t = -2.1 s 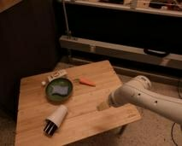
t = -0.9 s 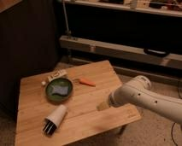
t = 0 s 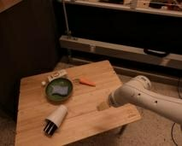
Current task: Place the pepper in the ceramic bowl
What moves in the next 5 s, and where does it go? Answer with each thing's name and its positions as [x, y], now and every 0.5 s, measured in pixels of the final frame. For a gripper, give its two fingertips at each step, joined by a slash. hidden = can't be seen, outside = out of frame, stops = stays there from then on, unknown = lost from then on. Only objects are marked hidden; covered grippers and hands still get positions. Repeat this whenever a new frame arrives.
robot's right gripper: [98, 106]/[115, 96] [98, 106]/[114, 96] [89, 93]/[103, 81] [83, 85]/[95, 72] [83, 85]/[93, 71] [80, 80]/[86, 67] [80, 85]/[84, 71] [77, 88]/[83, 75] [75, 90]/[82, 77] [77, 88]/[81, 81] [79, 85]/[80, 83]

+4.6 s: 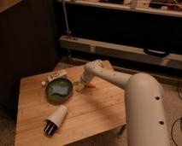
robot's right gripper: [78, 87]/[81, 82] [79, 85]/[80, 83] [79, 85]/[80, 83] [79, 85]/[81, 83] [79, 85]/[81, 83] [78, 87]/[81, 82] [77, 90]/[83, 79] [76, 86]/[83, 74] [77, 87]/[84, 74] [78, 88]/[84, 76] [80, 86]/[82, 81]

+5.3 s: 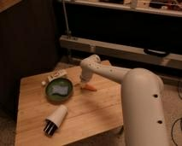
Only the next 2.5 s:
orange carrot-shaped pepper: [88, 87] [86, 83] [76, 83] [65, 83] [63, 84] [63, 84]
robot's right gripper: [81, 84]/[82, 83] [82, 79]/[82, 78] [73, 78]/[73, 77] [60, 79]/[60, 78] [56, 83]/[58, 77] [55, 87]/[59, 74]

